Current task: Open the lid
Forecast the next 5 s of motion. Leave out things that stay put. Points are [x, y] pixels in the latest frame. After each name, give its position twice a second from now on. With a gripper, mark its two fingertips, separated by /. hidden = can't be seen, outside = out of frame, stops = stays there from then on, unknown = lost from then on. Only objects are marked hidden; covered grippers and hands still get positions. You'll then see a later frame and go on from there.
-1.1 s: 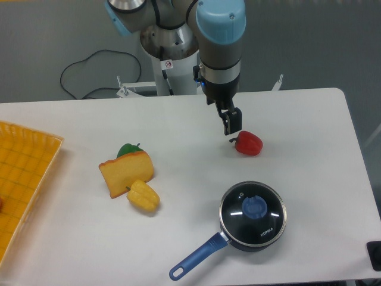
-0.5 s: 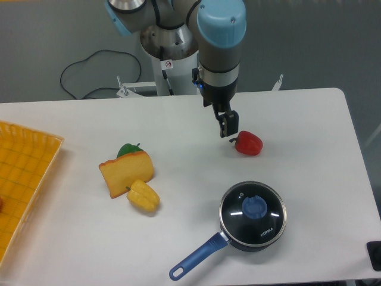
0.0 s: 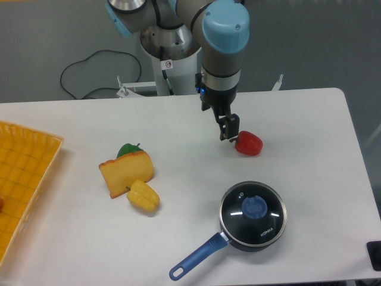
gripper: [222, 137]/[206, 110] [238, 148]/[214, 124] [264, 172]/[232, 156] [275, 186]/[238, 183] [279, 193]/[243, 192] [279, 210]/[242, 208] [283, 199]/[247, 200] [272, 201]/[236, 202] [272, 204]/[236, 205] stops

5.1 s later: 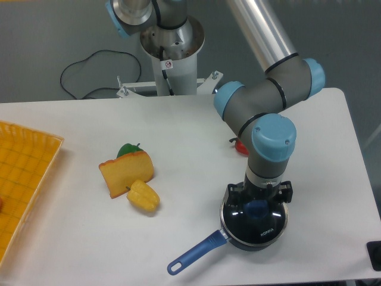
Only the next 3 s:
glass lid with blue knob: [254, 213] [254, 213] [253, 211] [251, 209] [230, 198] [221, 191] [216, 189]
gripper: [273, 207]/[238, 208] [270, 208]/[241, 210] [265, 209]/[244, 211] [265, 205]/[245, 207] [241, 192]/[221, 191] [230, 185]/[209, 182] [225, 186]/[206, 179]

